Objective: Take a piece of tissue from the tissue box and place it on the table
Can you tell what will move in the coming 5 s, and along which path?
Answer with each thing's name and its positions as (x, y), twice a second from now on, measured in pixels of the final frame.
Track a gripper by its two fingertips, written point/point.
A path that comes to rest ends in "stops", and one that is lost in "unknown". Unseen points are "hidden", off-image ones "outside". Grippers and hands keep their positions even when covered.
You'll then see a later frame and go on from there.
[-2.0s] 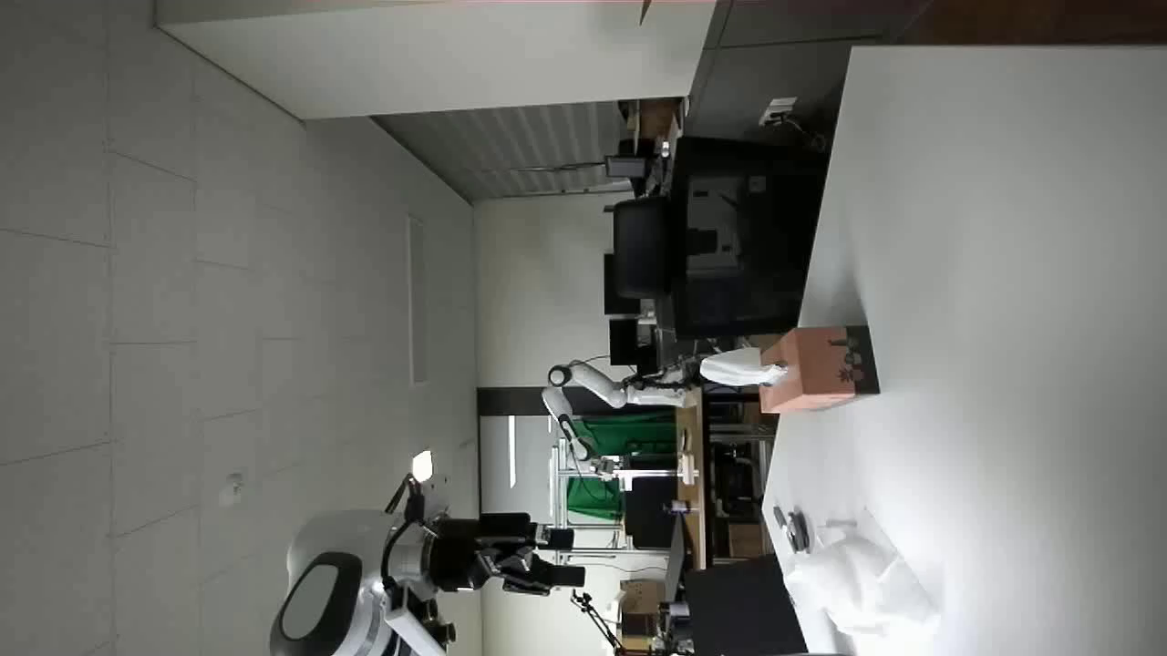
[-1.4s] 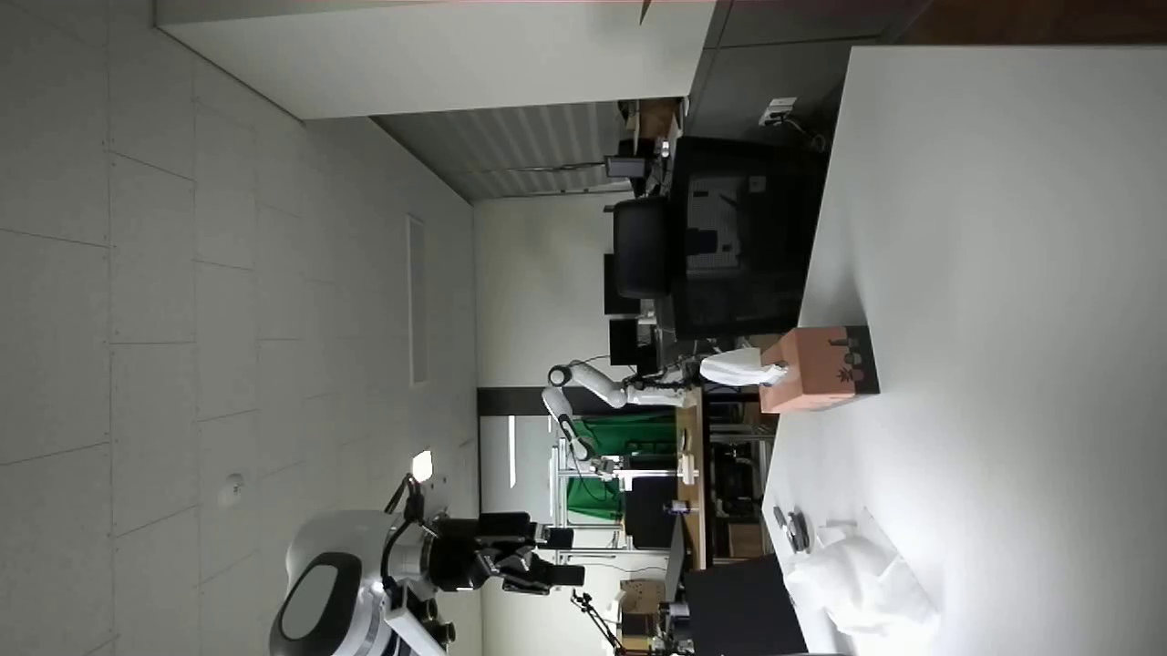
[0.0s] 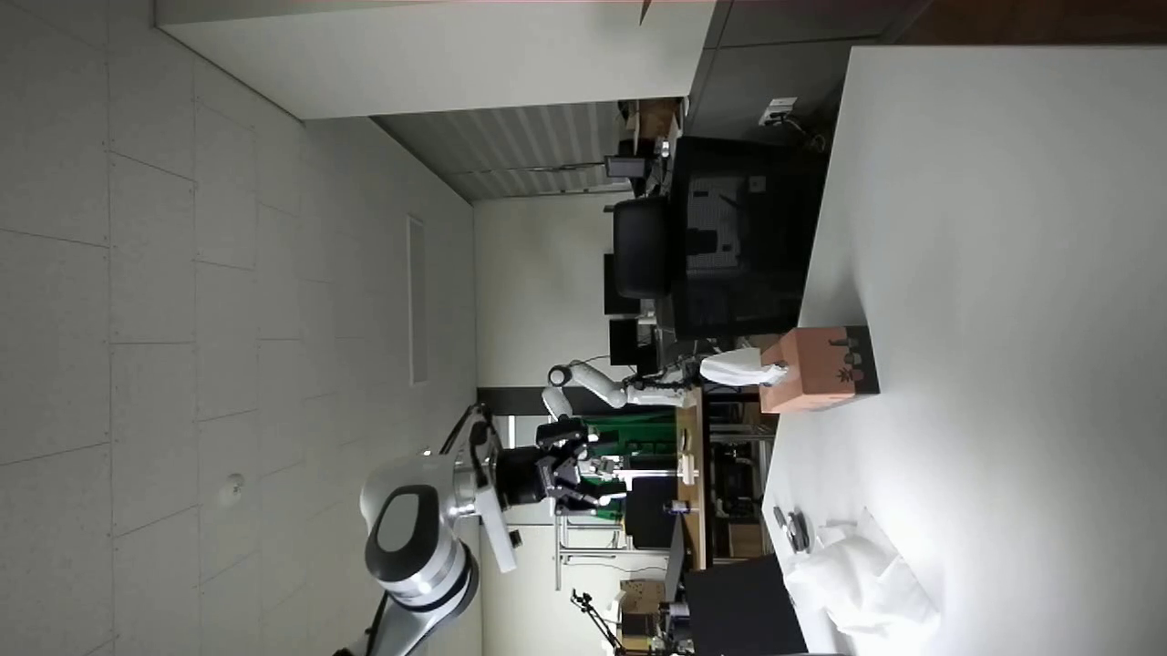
gripper: (618, 436)/(626, 484) (662, 369)/(664, 422) (675, 363)/(675, 416) (675, 364)/(674, 417) (675, 364)/(674, 417) (690, 338)/(693, 391) (702, 325)/(709, 371) (706, 330)/(718, 367) (705, 348)/(710, 387) (709, 349)/(713, 388) (719, 364)/(718, 391)

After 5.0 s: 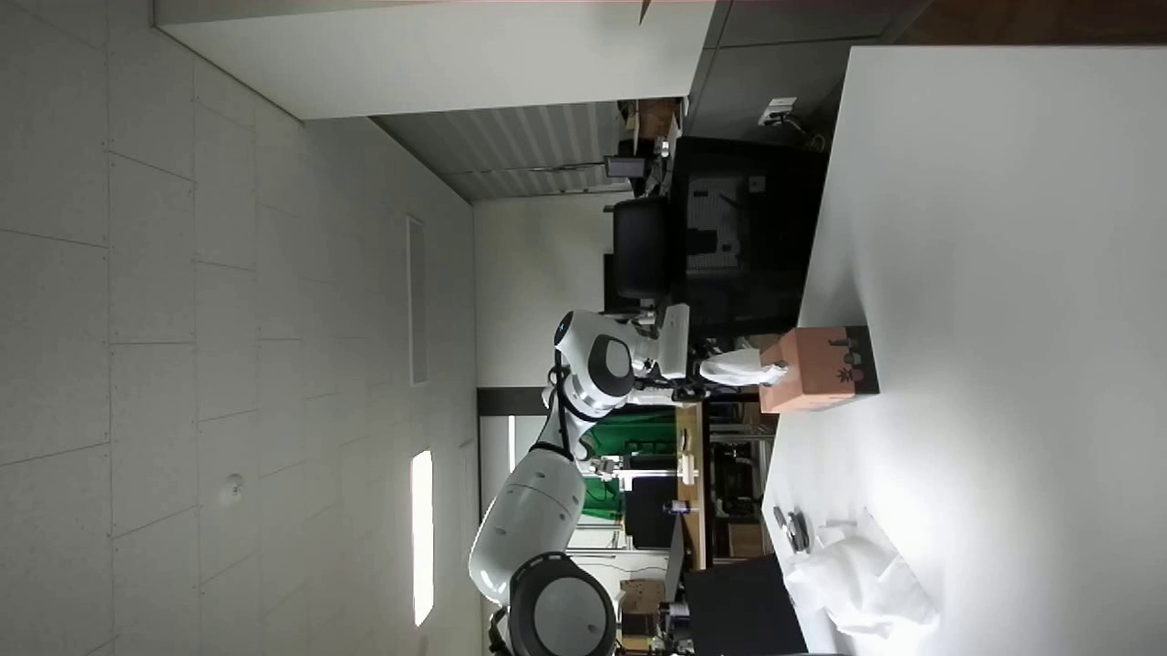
white tissue: (738, 368) (742, 370) (738, 366) (723, 370) (702, 381) (691, 413) (702, 484) (714, 533) (726, 548) (726, 546) (738, 553)
gripper: (719, 364)/(718, 391) (719, 372)/(718, 377) (719, 371)/(719, 372) (681, 369)/(680, 369) (648, 392)/(648, 392) (652, 439)/(652, 439) (657, 503)/(657, 504) (651, 555)/(650, 555) (670, 551)/(670, 552) (670, 552)/(670, 552) (673, 564)/(672, 564)

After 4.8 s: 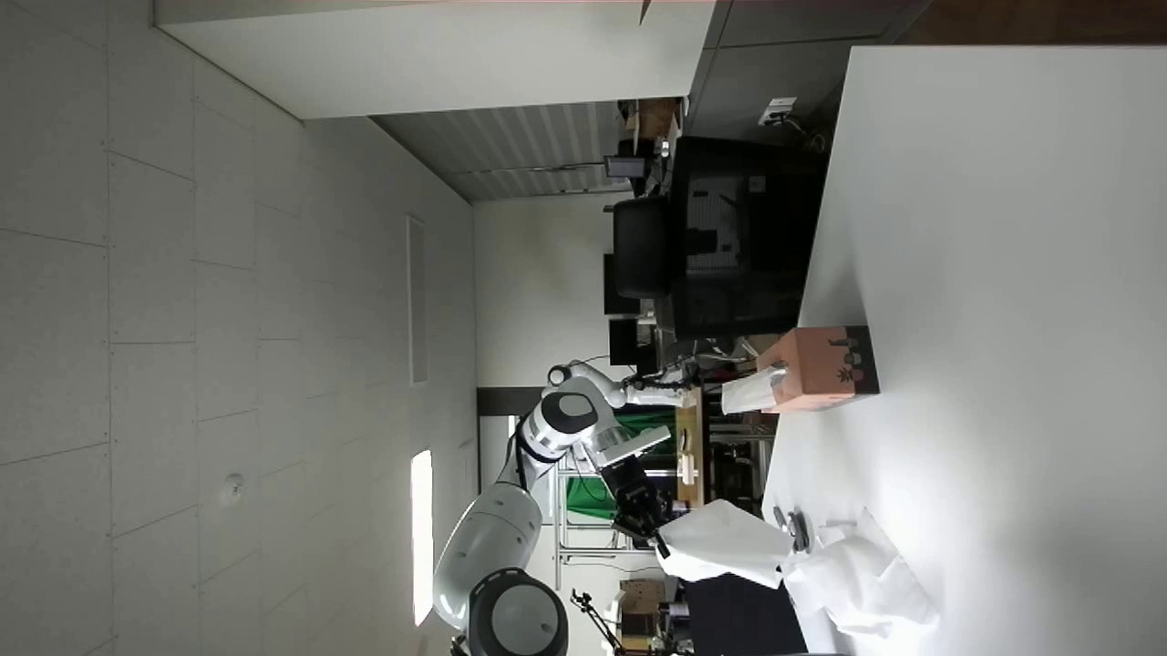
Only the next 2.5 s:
white tissue: (726, 545) (756, 566) (803, 567) (835, 574) (851, 578) (861, 579)
gripper: (671, 556)/(671, 556) (694, 569)/(693, 569) (739, 571)/(739, 571) (787, 588)/(786, 588) (828, 591)/(828, 592) (834, 573)/(823, 585)

